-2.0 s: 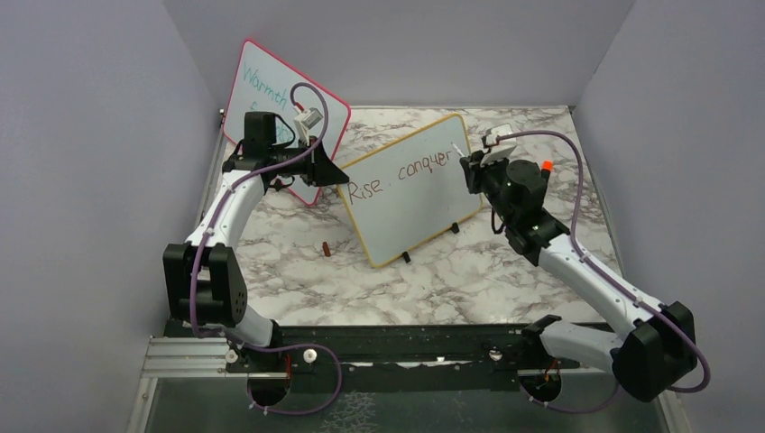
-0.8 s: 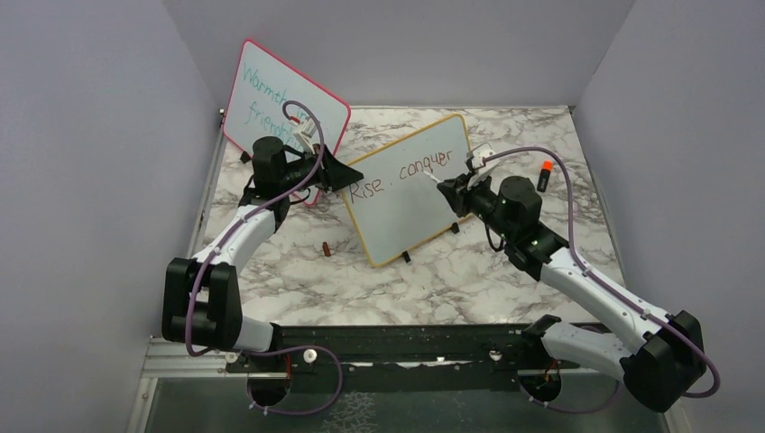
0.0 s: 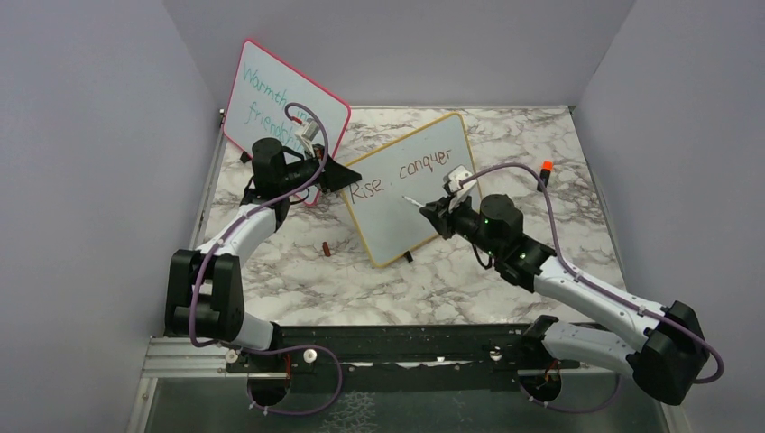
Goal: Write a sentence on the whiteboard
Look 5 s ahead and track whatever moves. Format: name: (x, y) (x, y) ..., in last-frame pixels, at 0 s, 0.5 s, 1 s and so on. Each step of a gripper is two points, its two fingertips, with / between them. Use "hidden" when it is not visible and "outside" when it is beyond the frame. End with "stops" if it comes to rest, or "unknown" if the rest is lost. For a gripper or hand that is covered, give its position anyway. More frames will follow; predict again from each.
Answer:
white marker pen: (422, 206) (416, 222) (410, 221) (405, 220) (402, 218) (399, 217) (397, 221) (398, 232) (399, 240) (395, 231) (394, 231)
robot's right gripper: (421, 208)/(424, 206) (415, 223)/(418, 220) (412, 228)/(415, 226) (401, 221)/(405, 218) (400, 217)/(403, 214) (398, 215)/(401, 213) (393, 219)/(396, 216) (395, 230)/(398, 227) (394, 242)/(397, 240) (393, 228)/(396, 225) (392, 229)/(395, 226)

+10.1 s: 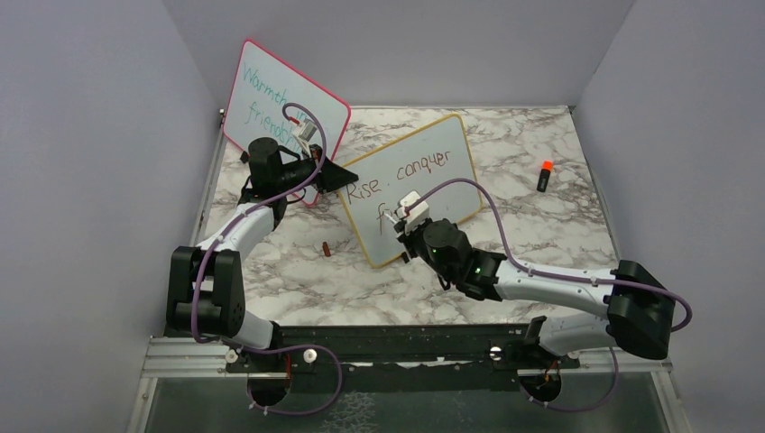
white marker pen: (399, 224) (403, 224) (406, 224) (406, 225) (402, 225) (398, 224) (400, 228) (402, 231) (407, 233) (414, 227) (417, 218)
robot's right gripper: (396, 225)/(399, 222) (397, 222)/(401, 220) (404, 223)/(407, 221) (404, 225)/(408, 223) (398, 224)/(401, 222) (396, 224)/(399, 222) (398, 226)/(401, 224) (400, 232)/(403, 229) (405, 234)/(408, 232) (413, 230)/(416, 228) (416, 216)/(419, 214)

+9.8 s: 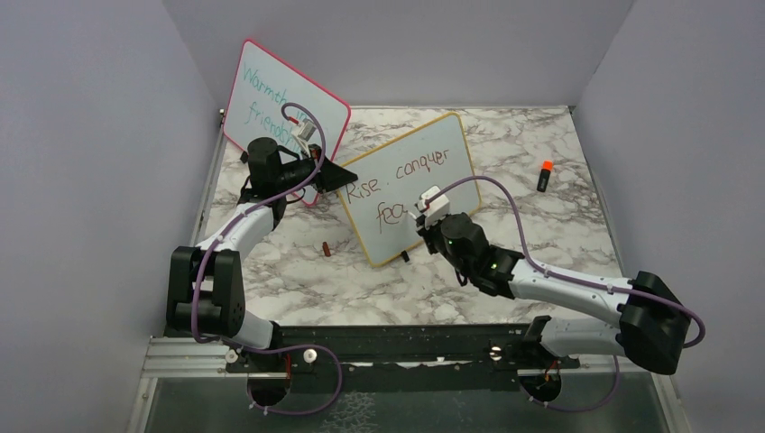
white marker pen: (420, 222) (423, 218) (420, 215) (421, 219) (423, 222) (423, 221) (424, 216) (424, 211) stops
robot's right gripper: (419, 222)/(423, 219) (421, 216)/(425, 214) (418, 214)/(421, 212) (419, 215)/(422, 213) (422, 224)/(425, 221) (421, 222)/(424, 220) (420, 213)/(423, 211) (422, 210)/(426, 208) stops

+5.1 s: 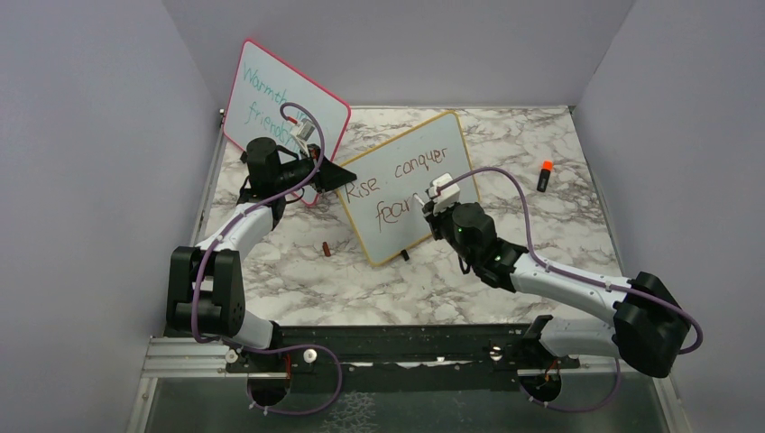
white marker pen: (426, 207) (427, 214) (432, 218) (432, 218) (436, 216) (439, 215) (439, 214) (449, 209) (462, 208) (468, 210) (471, 211)
robot's left gripper: (356, 174)/(356, 174) (356, 174)/(356, 174) (356, 174)/(356, 174) (356, 174)/(356, 174) (356, 174)/(356, 174) (356, 174)/(356, 174) (356, 174)/(356, 174) (355, 174)/(356, 174) (344, 162)/(356, 166) (302, 190)/(331, 188) (293, 240)/(321, 225)
robot's right gripper: (423, 208)/(427, 206) (425, 213)/(428, 211) (431, 217)/(434, 215) (425, 223)/(428, 221) (435, 214)/(439, 213) (439, 214)/(442, 213) (437, 213)/(441, 211) (448, 207)/(452, 206) (463, 207)/(467, 206) (469, 209)/(473, 207) (471, 211)/(475, 209)

